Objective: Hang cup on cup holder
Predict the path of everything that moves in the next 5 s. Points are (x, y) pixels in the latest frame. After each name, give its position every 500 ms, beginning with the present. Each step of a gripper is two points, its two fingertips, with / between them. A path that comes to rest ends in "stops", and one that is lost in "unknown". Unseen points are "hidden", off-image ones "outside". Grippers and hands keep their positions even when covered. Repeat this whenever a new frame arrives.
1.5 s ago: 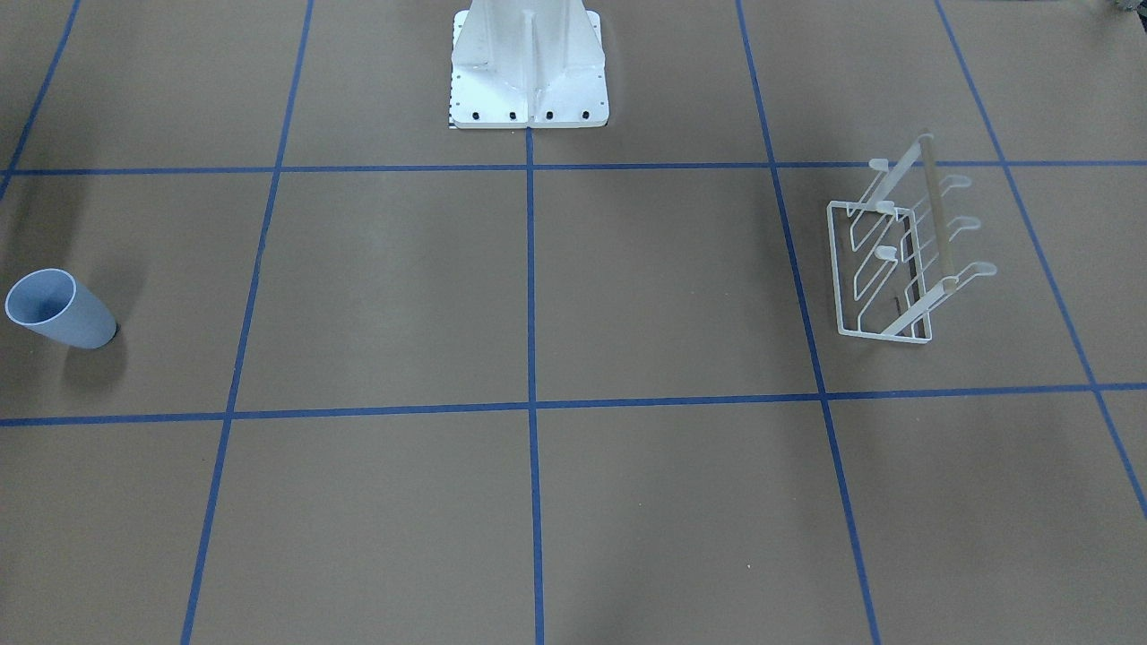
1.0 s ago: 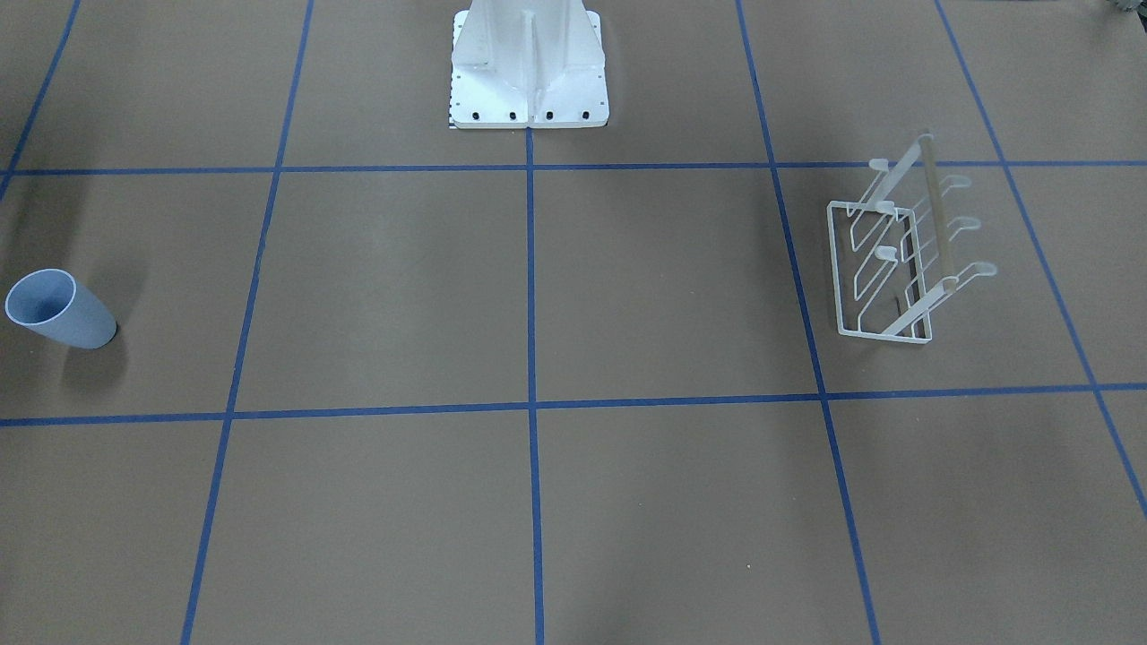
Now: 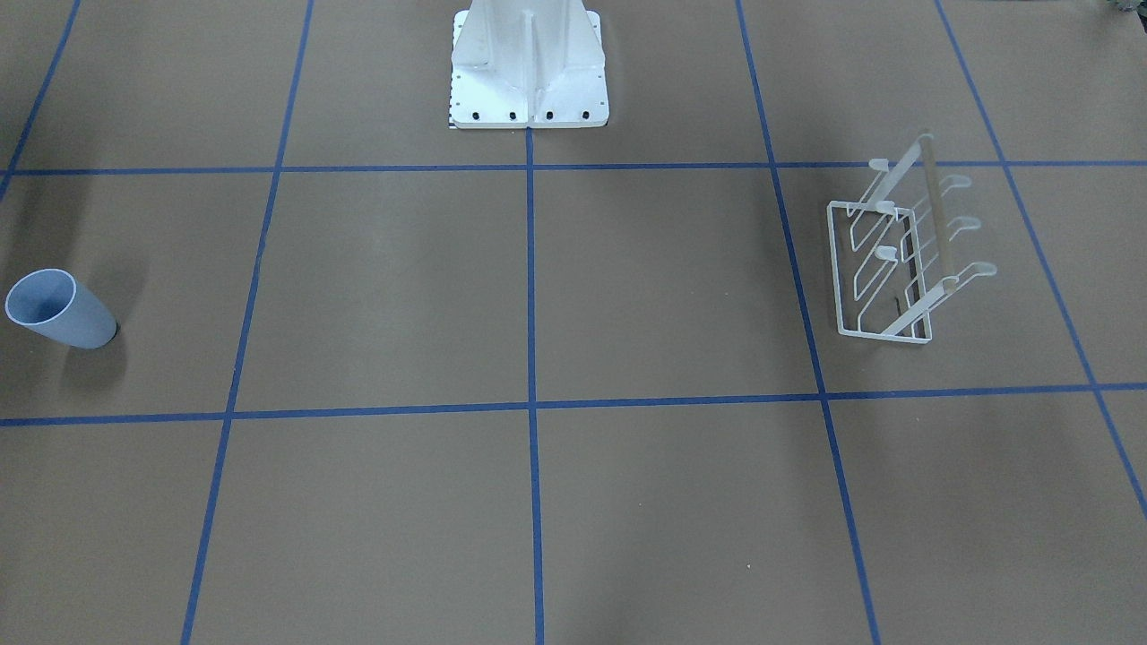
light blue cup: (61, 308) (61, 308) (61, 308) (61, 308) (61, 308) (61, 308) (61, 308) (71, 305) (85, 300) (109, 314) (169, 301)
robot's left gripper: outside outside outside outside outside outside outside outside outside outside outside/(1145, 308)
robot's right gripper: outside outside outside outside (16, 278)/outside (37, 289)/outside (45, 297)/outside (43, 304)/(15, 316) (46, 303)/(43, 305) (70, 322)/(66, 324) (129, 331)/(126, 333)

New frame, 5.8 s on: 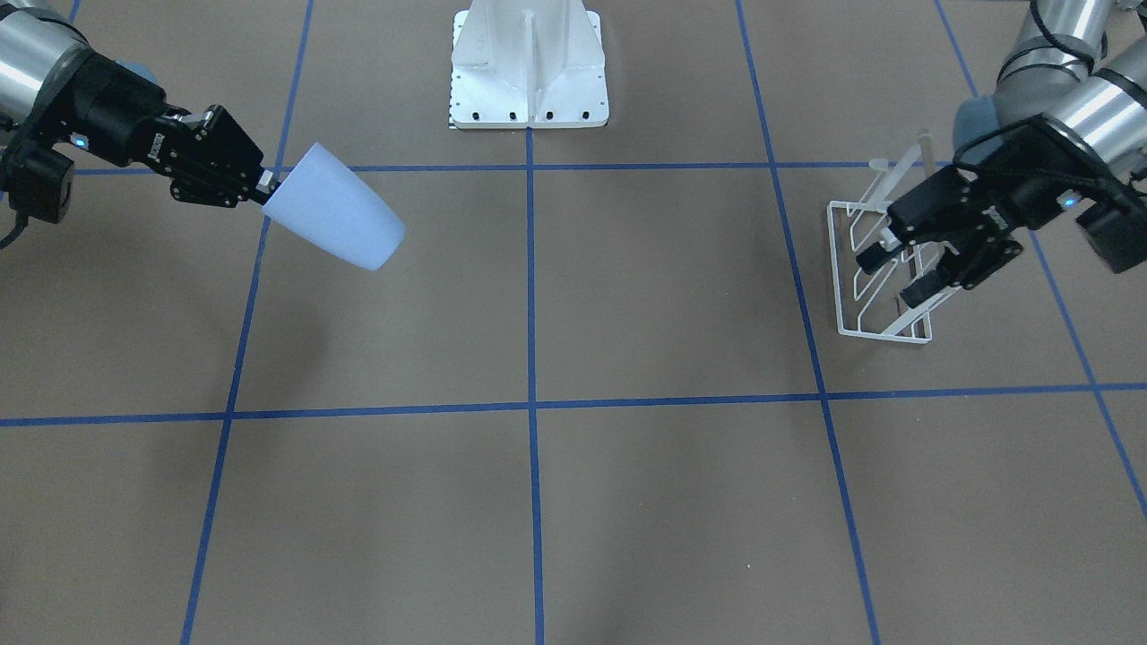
light blue cup: (333, 208) (361, 146) (388, 84) (411, 35) (420, 26) (428, 19) stops
robot's left gripper: (895, 304)/(853, 271) (690, 227)/(663, 188) (582, 137)/(566, 94) (547, 92)/(538, 50) (506, 79)/(498, 41) (499, 73)/(491, 35) (483, 57)/(473, 16) (480, 53)/(468, 13) (476, 52)/(462, 13) (474, 46)/(460, 5) (475, 35)/outside
robot's right gripper: (296, 212)/(295, 214) (331, 128)/(330, 131) (366, 67)/(366, 71) (389, 51)/(389, 54) (399, 38)/(399, 42) (408, 34)/(409, 38) stops

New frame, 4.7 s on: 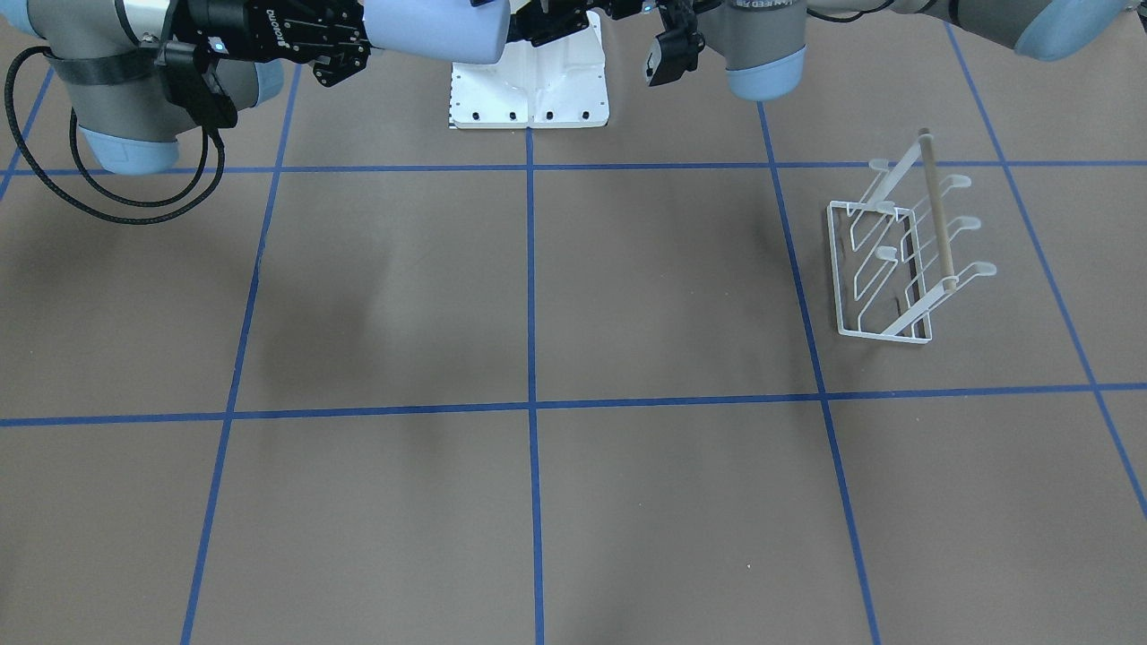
light blue cup: (436, 16) (437, 15) (439, 12) (442, 7) (480, 45) (562, 141) (644, 237) (767, 251) (891, 263) (938, 259) (945, 253)
robot's left gripper: (474, 38)/outside (476, 38)/outside (469, 29)/outside (476, 11)/outside (506, 30)/outside (577, 129)/(565, 99) (708, 253)/(681, 236) (877, 289)/(832, 277) (967, 255)/(906, 247) (998, 244)/(937, 237) (980, 245)/(920, 241)
robot's right gripper: (413, 34)/(414, 38) (413, 32)/(414, 36) (412, 32)/(413, 37) (395, 11)/(406, 67) (366, 17)/(381, 88) (313, 93)/(323, 156) (158, 295)/(122, 339) outside outside outside outside

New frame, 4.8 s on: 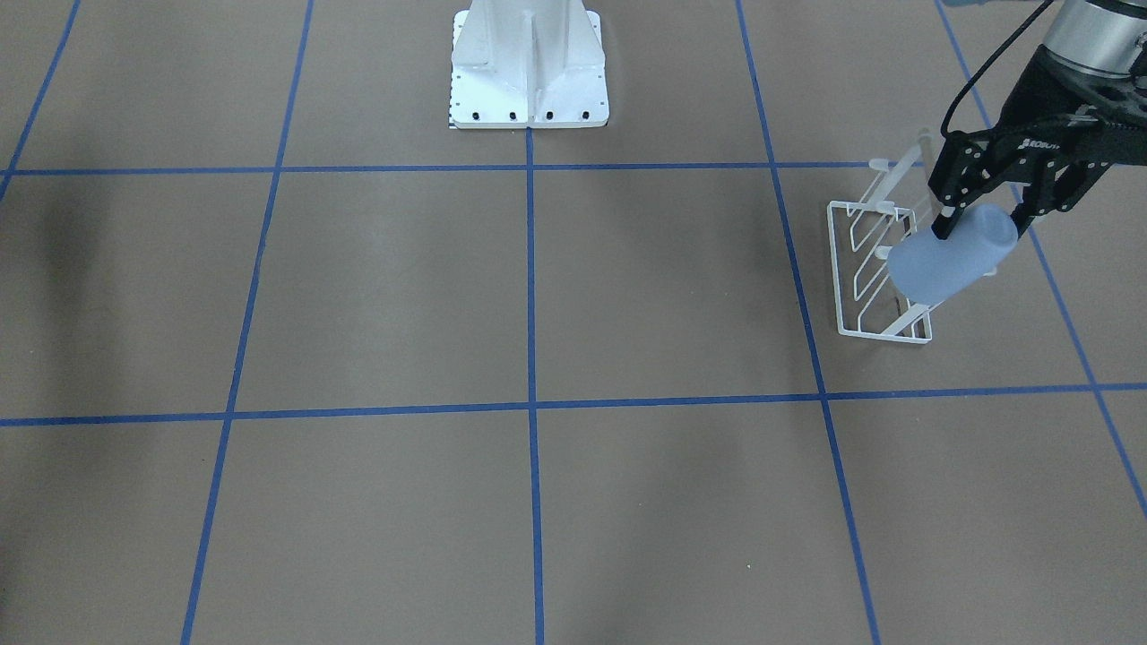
light blue cup: (952, 254) (934, 250) (917, 246) (900, 242) (895, 243) (890, 245) (880, 256) (869, 270) stops
robot's left gripper: (992, 246)/(930, 242) (966, 241)/(907, 236) (953, 237)/(896, 232) (943, 236)/(887, 231) (936, 235)/(881, 231) (930, 237)/(876, 233) (937, 240)/(879, 237) (949, 236)/(874, 231) (968, 216)/(891, 208) (1117, 207)/(1029, 202) outside

